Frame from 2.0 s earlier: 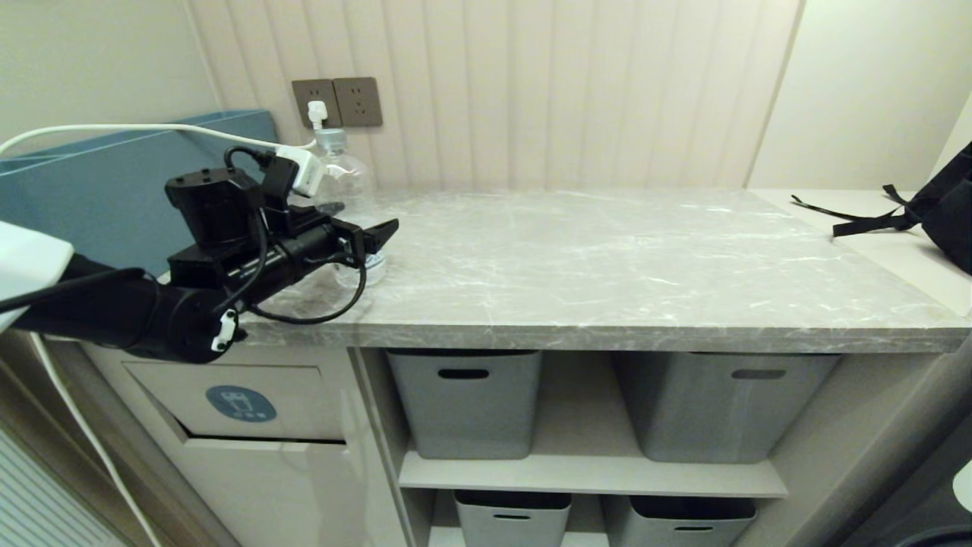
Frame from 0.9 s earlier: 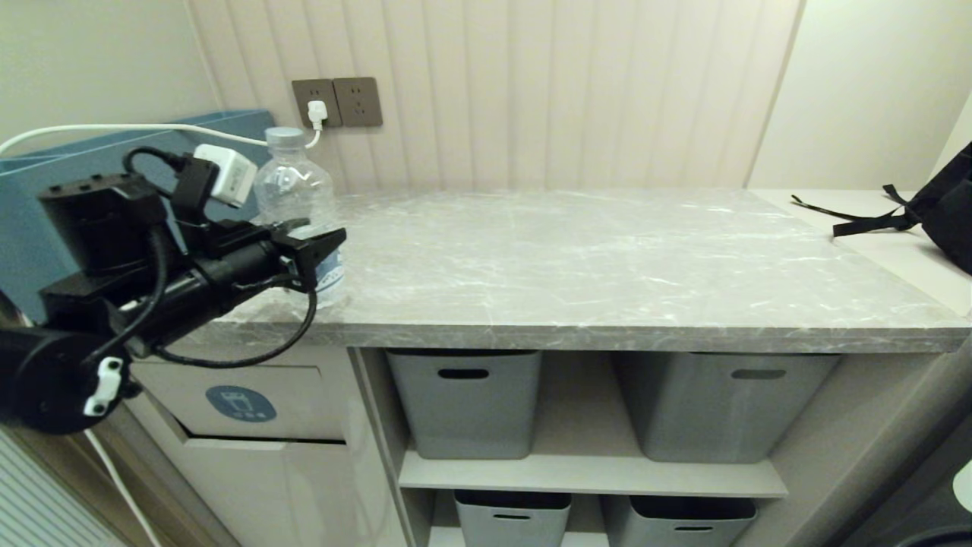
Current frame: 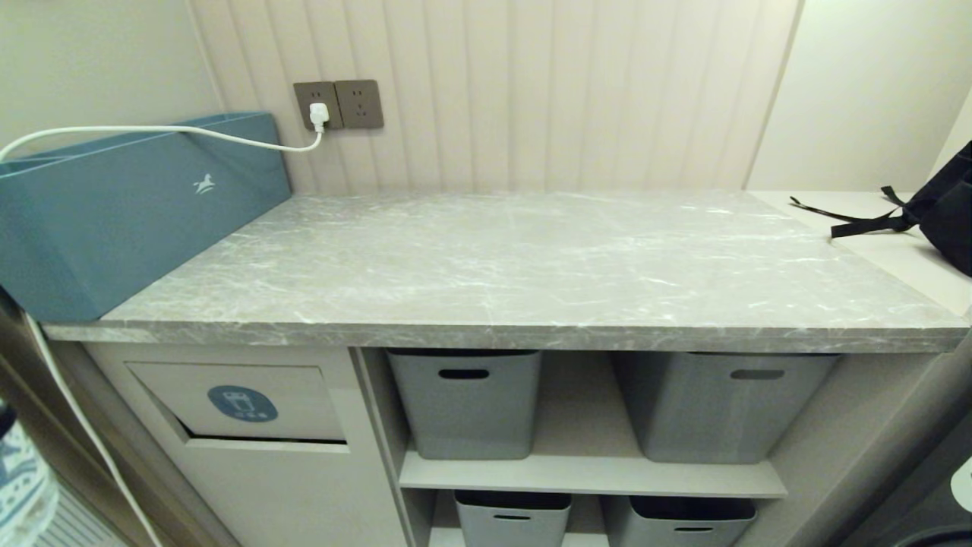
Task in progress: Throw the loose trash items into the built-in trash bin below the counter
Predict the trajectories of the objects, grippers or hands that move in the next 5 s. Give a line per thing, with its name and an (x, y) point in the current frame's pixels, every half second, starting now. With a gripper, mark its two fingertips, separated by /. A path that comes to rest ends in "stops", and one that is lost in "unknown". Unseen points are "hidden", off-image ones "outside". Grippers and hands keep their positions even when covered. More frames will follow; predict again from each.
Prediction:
clear plastic water bottle: (9, 463) hidden hidden hidden (30, 541) hidden (15, 514) (70, 482) (125, 422) (161, 374) (178, 366)
trash bin flap with blue label: (240, 403) (240, 403) (231, 385) (221, 366) (210, 346) (204, 334) (200, 328) (200, 328) (200, 328) (201, 326) (203, 321)
robot's left gripper: outside/(8, 393) outside outside outside outside outside outside (73, 508)/(120, 482) (157, 411)/(181, 371) (183, 371)/(188, 332) (189, 374)/(188, 340)

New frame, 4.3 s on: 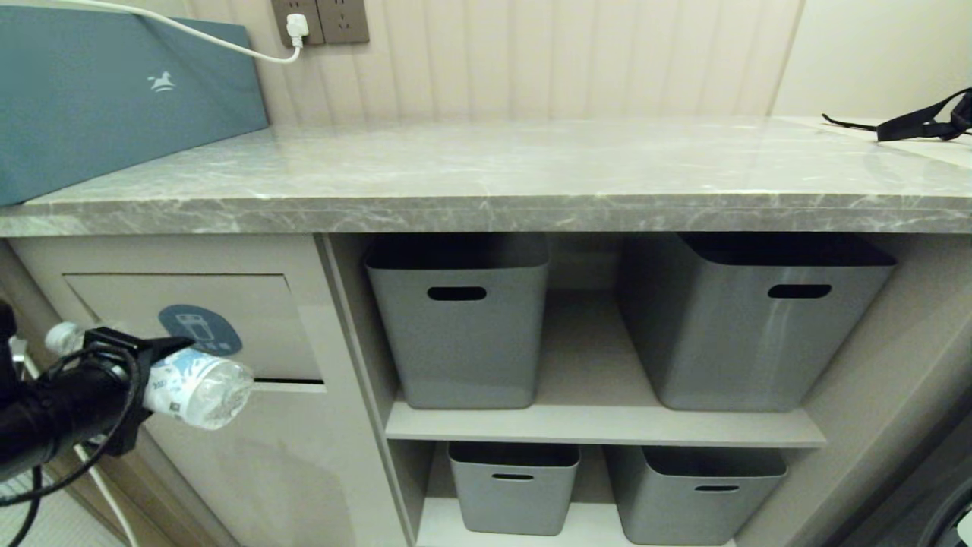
clear plastic water bottle: (155, 377) (172, 369) (189, 360) (208, 351) (241, 326) (254, 318) (258, 321) hidden hidden hidden hidden
trash bin flap with blue label: (200, 328) (203, 322) (205, 317) (207, 310) (208, 292) (208, 283) (207, 282) (204, 285) (202, 287) (198, 301) (193, 326)
robot's left gripper: (177, 379)/(187, 340) (186, 368)/(186, 333) (200, 376)/(201, 345) (228, 354)/(228, 326) (268, 322)/(269, 295) (289, 316)/(290, 290) (292, 332)/(295, 292) (291, 349)/(294, 302) (278, 364)/(281, 312) (256, 346)/(257, 312) (239, 349)/(239, 347)

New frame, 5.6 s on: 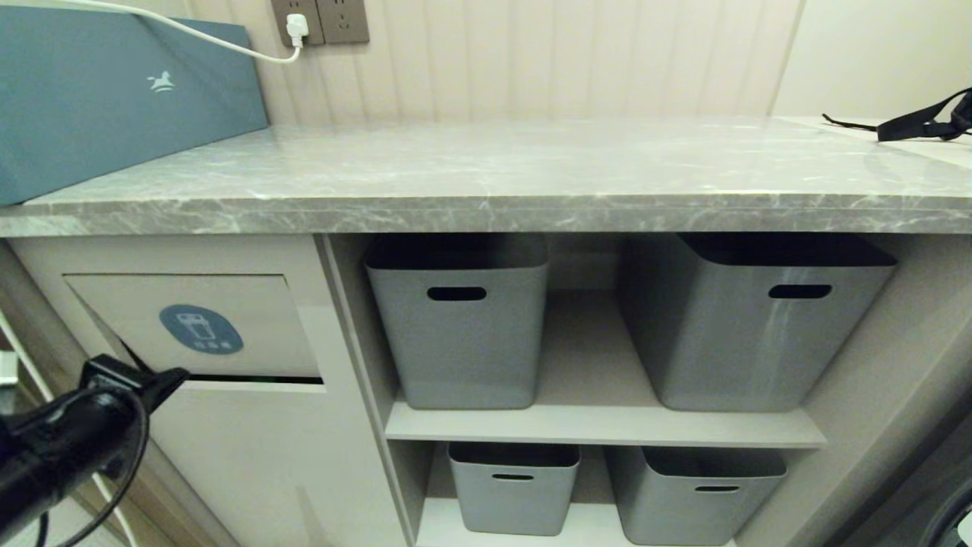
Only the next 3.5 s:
robot's left gripper: (179, 370)/(180, 369) (96, 425)/(98, 425) (55, 469)/(58, 470) outside outside outside stops

